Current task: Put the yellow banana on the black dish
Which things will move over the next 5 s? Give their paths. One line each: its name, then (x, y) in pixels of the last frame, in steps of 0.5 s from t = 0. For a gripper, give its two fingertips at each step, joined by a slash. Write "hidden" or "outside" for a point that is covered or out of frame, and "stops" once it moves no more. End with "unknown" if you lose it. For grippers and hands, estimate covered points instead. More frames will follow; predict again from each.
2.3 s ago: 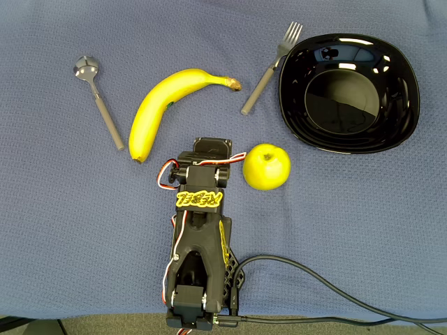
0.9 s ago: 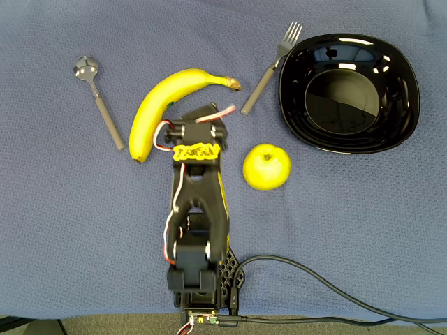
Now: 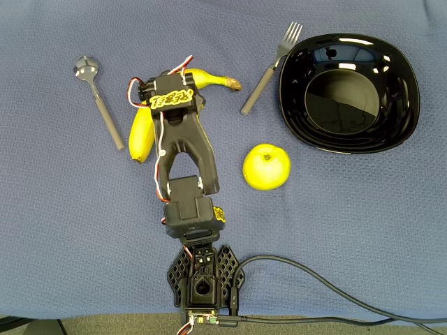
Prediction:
yellow banana: (170, 98) (170, 98) (170, 98) (170, 98) (170, 98) (171, 98) (173, 99) (174, 102) (165, 84) (221, 97) (261, 99)
black robot gripper: (169, 109)/(186, 108) (153, 95)/(180, 111) (150, 94)/(182, 116) (148, 91)/(177, 113) (149, 90)/(175, 111) (152, 92)/(174, 110) (155, 94)/(174, 110) (156, 94)/(175, 111) (147, 78)/(167, 96) (202, 80)/(209, 105) (243, 76)/(242, 104)

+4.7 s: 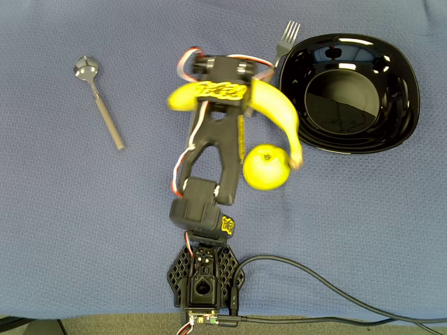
yellow banana: (244, 103) (272, 97) (321, 96) (335, 94) (349, 92) (354, 93) stops
black robot gripper: (223, 81)/(226, 109) (256, 73)/(252, 101) (306, 72)/(299, 98) (320, 71)/(312, 97) (334, 71)/(325, 96) (339, 68)/(327, 98) (336, 67)/(322, 100) (307, 77)/(296, 103) (278, 86)/(270, 105) (250, 107)/(246, 119) (223, 143)/(224, 148)

